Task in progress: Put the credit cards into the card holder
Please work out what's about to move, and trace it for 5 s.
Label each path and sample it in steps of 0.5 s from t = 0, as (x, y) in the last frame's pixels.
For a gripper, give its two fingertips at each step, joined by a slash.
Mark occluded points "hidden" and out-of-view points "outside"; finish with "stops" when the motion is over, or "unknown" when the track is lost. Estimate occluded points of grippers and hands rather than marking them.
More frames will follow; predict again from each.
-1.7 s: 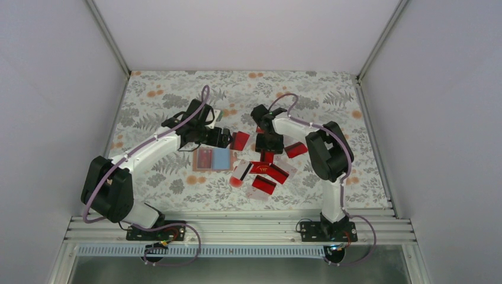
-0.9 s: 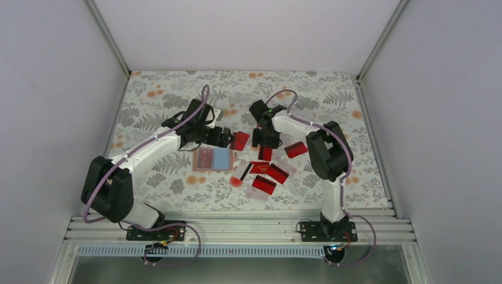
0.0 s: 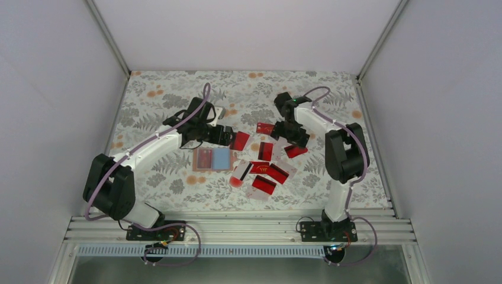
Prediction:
robot's right gripper: (279, 139)/(300, 148) (288, 146)/(307, 158) (288, 146)/(300, 154) (290, 148)/(299, 154) (288, 148)/(304, 158) (290, 150)/(301, 155) (288, 150)/(303, 156) (286, 137)/(306, 145) (291, 142)/(310, 149) (295, 145)/(308, 150) (294, 148)/(307, 152)

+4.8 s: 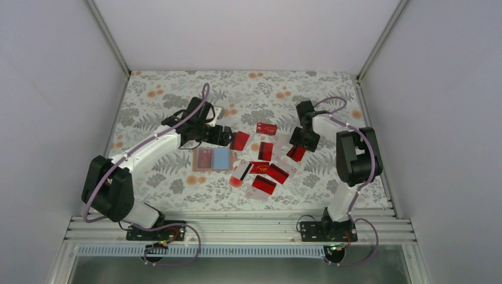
red credit card with black stripe: (296, 152) (295, 151) (291, 148) (282, 135) (284, 147) (285, 153) stops
robot's left gripper: (214, 134)/(233, 138) (215, 134)/(234, 138) (221, 133)/(238, 137) (246, 125)/(254, 127) (257, 128)/(263, 130) (252, 127)/(258, 129) (243, 133)/(250, 136) (240, 136)/(247, 139) stops
robot's right gripper: (295, 145)/(308, 150) (293, 151)/(306, 156) (288, 141)/(301, 146) (277, 123)/(290, 128) (265, 117)/(277, 123) (267, 130)/(285, 136) (270, 152)/(290, 144) (274, 152)/(289, 139) (275, 154)/(289, 142) (278, 154)/(289, 145) (276, 153)/(287, 146)

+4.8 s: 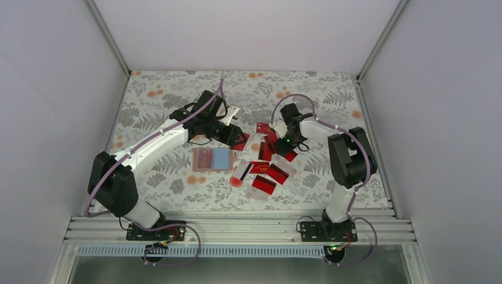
red credit card with black stripe: (285, 153) (285, 154) (285, 154) (283, 150) (281, 146) (279, 141) (277, 140) (274, 138) (272, 136) (271, 135) (270, 132)
robot's left gripper: (239, 138)/(246, 141) (240, 137)/(247, 140) (240, 137)/(247, 140) (241, 137)/(247, 139) (241, 134)/(248, 137) (241, 133)/(249, 135) (246, 134)/(257, 136) (257, 139)/(268, 141) (266, 135)/(272, 136) (271, 134)/(271, 134) (269, 132)/(270, 132)
robot's right gripper: (277, 153)/(288, 145) (277, 153)/(286, 146) (276, 153)/(286, 147) (276, 151)/(286, 146) (275, 146)/(285, 142) (272, 135)/(283, 133) (271, 131)/(282, 133) (268, 126)/(278, 129) (267, 125)/(277, 128) (268, 123)/(277, 127) (266, 116)/(283, 122)

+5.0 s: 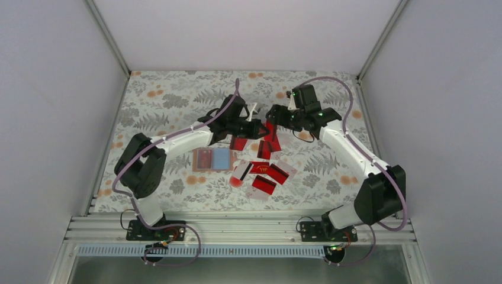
red credit card with black stripe: (270, 132) (231, 139) (200, 147) (202, 151) (203, 151) (205, 152) (206, 153) (207, 155) stops
robot's left gripper: (268, 132)/(269, 132) (225, 127)/(226, 127) (198, 151)/(198, 151) (200, 155)/(201, 155) (202, 154)/(202, 154) (204, 155)/(204, 155) (206, 156)/(206, 156) (207, 158)/(207, 158) stops
robot's right gripper: (266, 115)/(284, 121) (267, 106)/(288, 108) (250, 117)/(267, 117) (234, 142)/(247, 140) (222, 153)/(232, 149) (223, 159)/(231, 155) (228, 162)/(234, 160) stops

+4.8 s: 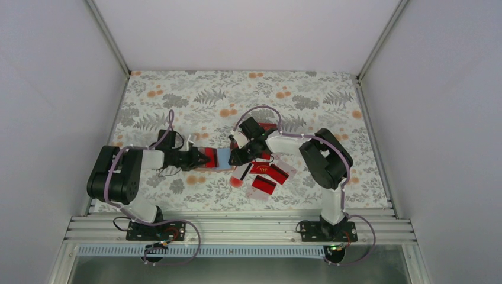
red credit card with black stripe: (207, 158) (206, 158) (207, 158) (208, 158) (210, 158) (214, 158) (216, 157) (219, 156) (222, 155) (225, 155) (227, 155)
robot's left gripper: (210, 160)/(210, 160) (207, 161)/(208, 161) (207, 161)/(208, 161) (209, 161)/(209, 161) (212, 161)/(212, 161) (215, 160)/(216, 160) (216, 162)/(220, 160) (217, 161)/(223, 159) (222, 159)/(224, 159) (227, 157)/(228, 157) (230, 159)/(230, 159)
robot's right gripper: (229, 163)/(234, 162) (229, 163)/(233, 161) (228, 163)/(232, 161) (228, 163)/(232, 161) (228, 163)/(232, 161) (228, 163)/(232, 161) (228, 162)/(233, 161) (228, 162)/(233, 161) (229, 162)/(233, 160) (233, 155)/(239, 153) (232, 148)/(239, 147)

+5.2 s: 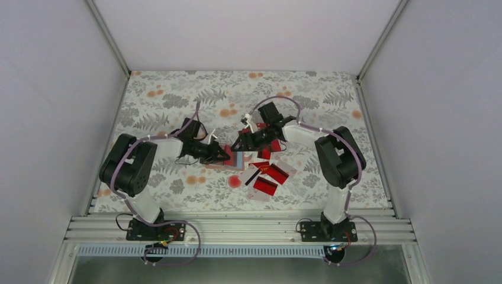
robot's left gripper: (229, 158)/(229, 158) (229, 155)/(229, 155) (229, 153)/(229, 153) (228, 153)/(228, 153) (224, 155)/(227, 153) (211, 154)/(220, 150) (197, 155)/(210, 152) (196, 160)/(208, 157) (190, 158)/(203, 155) (186, 150)/(200, 147) (179, 126)/(201, 124)
robot's right gripper: (232, 149)/(239, 149) (234, 153)/(240, 154) (233, 150)/(237, 151) (235, 151)/(235, 151) (234, 151)/(234, 151) (236, 153)/(236, 153) (235, 152)/(237, 153) (228, 153)/(233, 154) (215, 149)/(219, 150) (211, 142)/(218, 142) (219, 101)/(237, 95)

